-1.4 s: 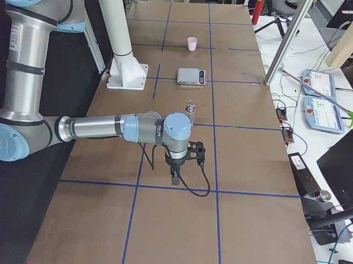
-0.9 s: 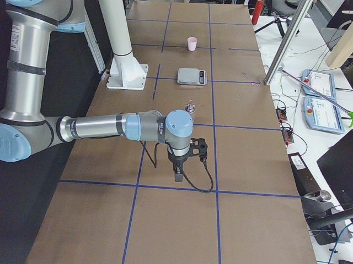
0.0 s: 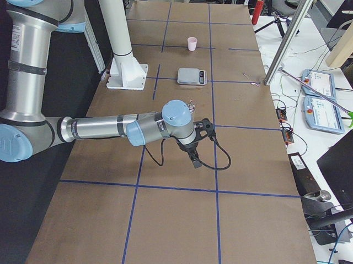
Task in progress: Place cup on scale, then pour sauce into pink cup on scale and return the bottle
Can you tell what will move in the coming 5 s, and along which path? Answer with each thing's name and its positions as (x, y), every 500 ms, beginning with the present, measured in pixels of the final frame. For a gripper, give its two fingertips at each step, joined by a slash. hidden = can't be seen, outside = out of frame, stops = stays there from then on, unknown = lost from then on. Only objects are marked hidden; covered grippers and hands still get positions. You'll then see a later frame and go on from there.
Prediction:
pink cup: (192, 44) (192, 44) (192, 44) (192, 44) (192, 44) (192, 44) (192, 44) (193, 45) (193, 48) (193, 56) (193, 64)
robot's left gripper: outside outside outside (205, 5)/(200, 8) (203, 21)/(200, 25) (198, 31)/(196, 35) (196, 35)/(195, 38) (195, 38)/(195, 38) (198, 39)/(198, 39) (197, 45)/(197, 45) (195, 57)/(195, 57)

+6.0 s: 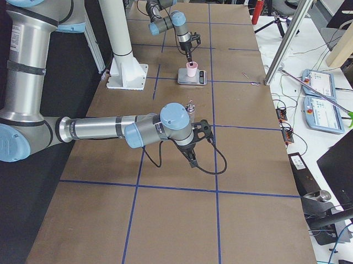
robot's left gripper: (193, 61)/(194, 63) (194, 50)/(193, 55) (201, 23)/(197, 30) outside/(208, 1) outside outside outside stops
robot's right gripper: (188, 145)/(194, 163) (188, 144)/(195, 162) (189, 143)/(196, 161) (190, 141)/(196, 159) (191, 127)/(196, 145) (188, 109)/(192, 126) (185, 102)/(188, 117) (179, 103)/(181, 117) (173, 107)/(175, 119) (178, 111)/(180, 122) (182, 112)/(183, 123)

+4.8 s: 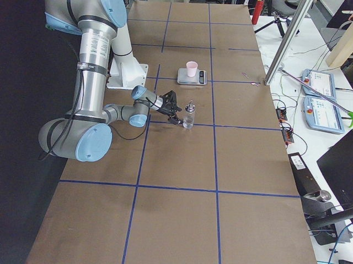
clear glass sauce bottle with metal spout: (189, 116) (189, 116) (189, 116) (189, 116) (190, 111) (192, 105) (193, 100) (197, 94) (201, 88) (205, 82) (203, 77)
robot's right gripper: (181, 111)/(183, 122) (184, 113)/(186, 124) (187, 112)/(189, 124) (190, 110)/(192, 121) (192, 110)/(193, 121) (194, 111)/(195, 119) (196, 99)/(198, 107) (200, 87)/(203, 94) (203, 88)/(207, 93) (207, 84)/(211, 83) (204, 73)/(208, 69)

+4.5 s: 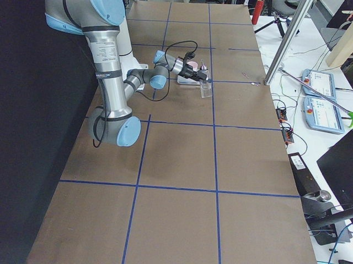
clear glass sauce bottle with metal spout: (205, 82) (203, 76) (201, 70) (201, 68) (202, 66) stops
robot's right gripper: (207, 83)/(211, 82) (204, 73)/(207, 68) (202, 72)/(205, 64) (204, 72)/(207, 64) (205, 70)/(207, 61) stops

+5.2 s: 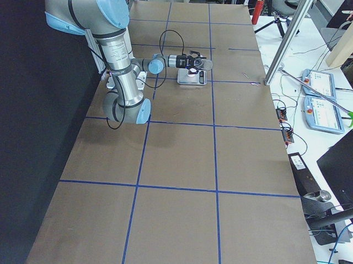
clear glass sauce bottle with metal spout: (203, 64) (203, 65) (202, 65) (201, 65) (200, 66) (197, 69) (195, 78) (193, 92) (193, 98) (193, 103) (192, 106)
robot's right gripper: (206, 69)/(207, 59) (206, 69)/(207, 59) (205, 72)/(207, 63) (204, 69)/(206, 64) (202, 61)/(205, 61) (200, 60)/(203, 64) (199, 74)/(200, 81) (197, 92)/(197, 99) (196, 98)/(197, 106) (197, 100)/(197, 108) (196, 105)/(196, 112)

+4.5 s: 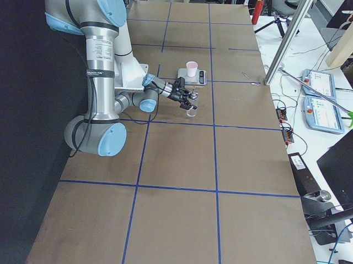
clear glass sauce bottle with metal spout: (192, 103) (192, 106) (192, 108) (192, 110) stops
robot's right gripper: (197, 101)/(197, 108) (196, 105)/(196, 113) (196, 106)/(196, 114) (196, 107)/(196, 115) (195, 105)/(195, 116) (195, 107)/(194, 118) (194, 108)/(193, 118) (191, 109)/(190, 120) (187, 109)/(187, 119) (181, 111)/(181, 122) (176, 121)/(177, 133)

